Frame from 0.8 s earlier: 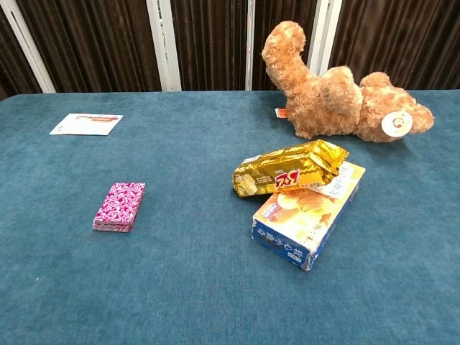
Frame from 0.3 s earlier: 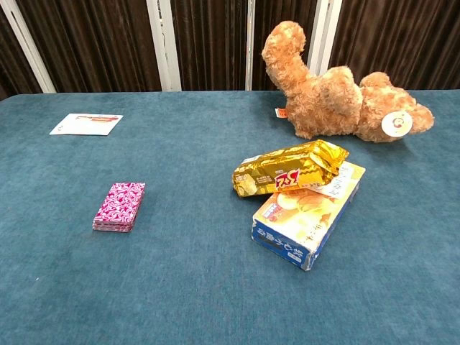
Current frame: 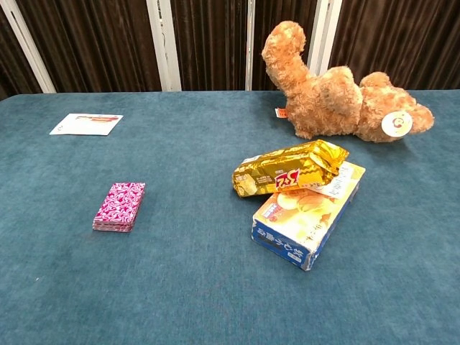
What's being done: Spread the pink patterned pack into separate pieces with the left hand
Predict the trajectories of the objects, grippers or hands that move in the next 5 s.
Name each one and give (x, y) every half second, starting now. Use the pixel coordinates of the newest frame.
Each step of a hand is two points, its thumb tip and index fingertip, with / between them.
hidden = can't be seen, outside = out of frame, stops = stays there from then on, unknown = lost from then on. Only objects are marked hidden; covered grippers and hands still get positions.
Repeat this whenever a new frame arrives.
pink patterned card pack: (119, 206) (119, 206) (119, 206) (119, 206) (120, 207) (111, 195) (104, 186) (108, 194) (87, 192) (39, 199) (28, 211)
left robot hand: outside (7, 213)/(49, 142) (81, 219)/(113, 157) (93, 231)/(127, 170) (109, 231)/(134, 184) (101, 220)/(126, 172) (94, 212)/(119, 164) (99, 219)/(124, 171) (77, 217)/(103, 169) (29, 225)/(57, 177) (6, 237)/(36, 190)

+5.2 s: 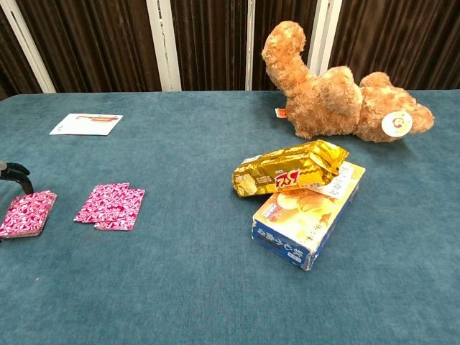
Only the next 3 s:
pink patterned card pack: (28, 214) (30, 214) (30, 213) (30, 213) (38, 211) (60, 216) (61, 246)
left robot hand: (0, 241)/(30, 194) (3, 240)/(35, 193) (0, 236)/(37, 179) (12, 240)/(45, 186) (24, 234)/(50, 188) (42, 245)/(75, 192) (37, 278)/(83, 217)

